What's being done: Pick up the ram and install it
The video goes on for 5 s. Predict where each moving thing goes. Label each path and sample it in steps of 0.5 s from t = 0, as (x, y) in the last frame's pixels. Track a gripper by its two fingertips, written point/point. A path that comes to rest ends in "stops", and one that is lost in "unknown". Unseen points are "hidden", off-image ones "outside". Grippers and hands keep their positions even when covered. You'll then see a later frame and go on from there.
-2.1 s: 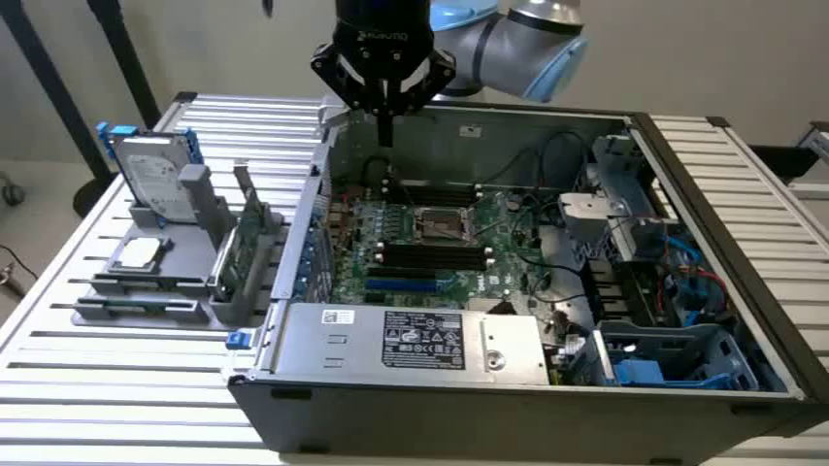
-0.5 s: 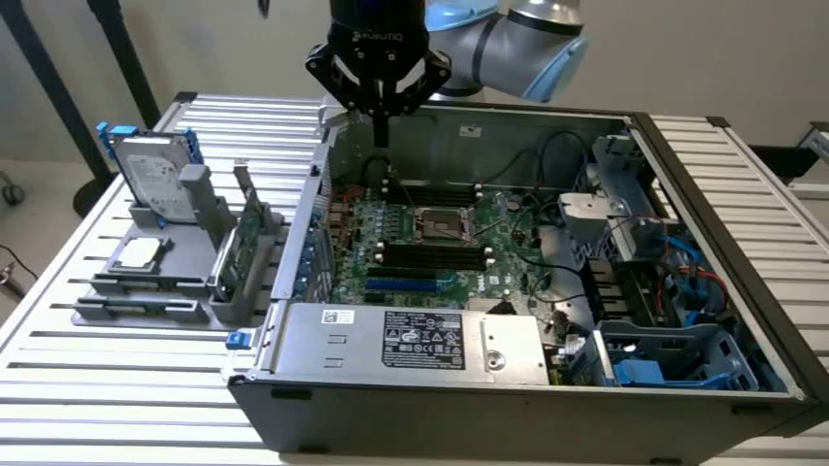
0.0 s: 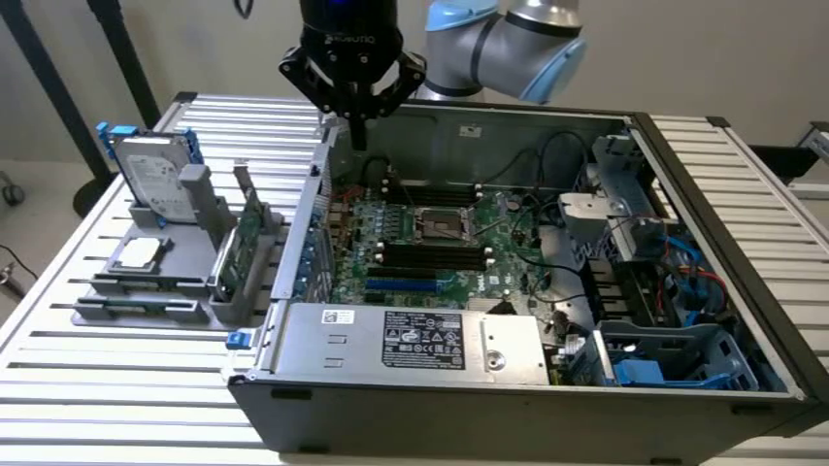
gripper: (360, 145)/(359, 145) (337, 147)/(337, 147) (315, 150)/(314, 150) (293, 153)/(293, 152) (271, 155)/(271, 154) (249, 156)/(249, 156) (228, 158)/(227, 158) (206, 159)/(206, 159) (186, 163)/(185, 163) (166, 168)/(165, 168) (147, 173)/(146, 173)

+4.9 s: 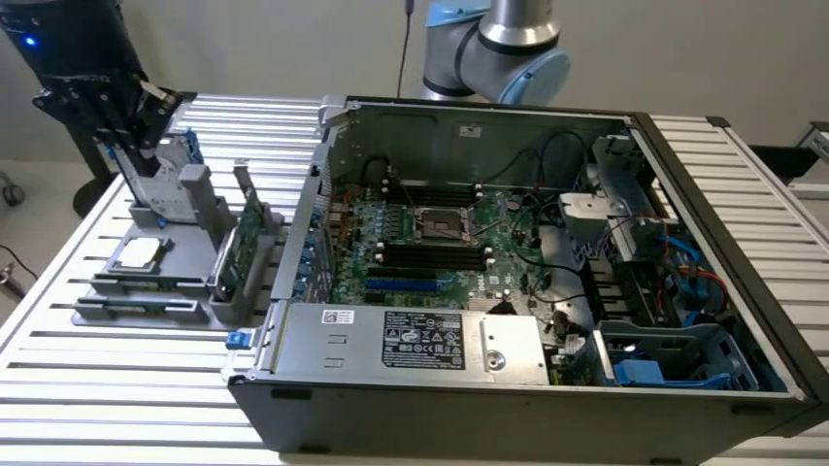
gripper: (150, 172)/(150, 172) (131, 177)/(131, 177) (119, 182)/(118, 182) (109, 191)/(108, 191) (98, 205)/(97, 205) (89, 219)/(88, 219) (88, 227)/(87, 227) stops

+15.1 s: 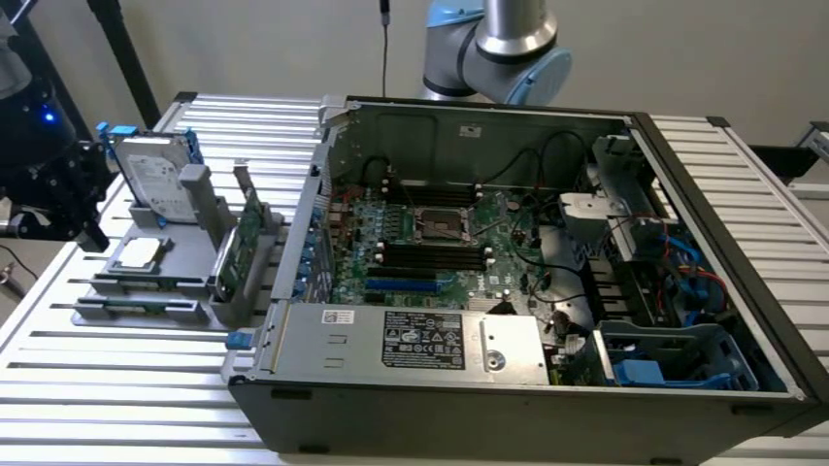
gripper: (95, 249)/(95, 250) (95, 250)/(95, 250) (95, 250)/(95, 250) (94, 250)/(93, 251) (86, 250)/(86, 251) (79, 250)/(79, 251) (78, 252)/(78, 253) (78, 256)/(77, 257) (78, 261)/(77, 261) (79, 266)/(79, 266) (88, 269)/(88, 269)

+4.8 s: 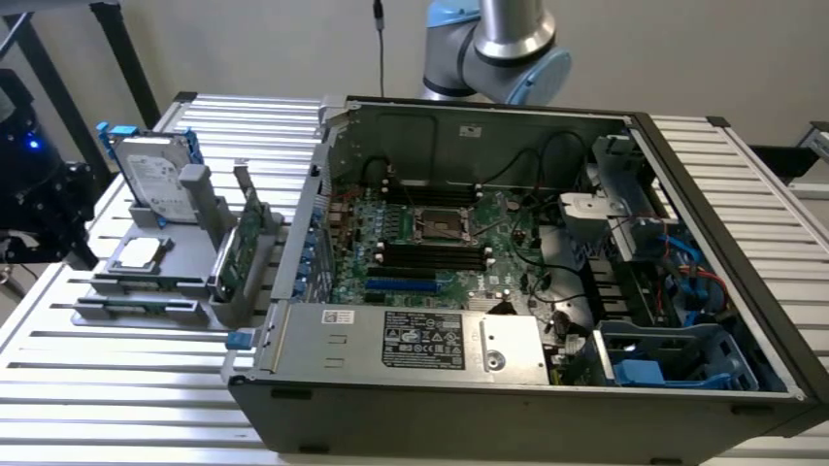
gripper: (84, 268)/(84, 268) (93, 271)/(93, 271) (101, 274)/(101, 274) (107, 276)/(106, 279) (117, 271)/(105, 291) (122, 274)/(108, 298) (126, 279)/(112, 303) (130, 283)/(116, 308) (134, 288)/(120, 312) (138, 291)/(124, 315) (141, 293)/(129, 317)

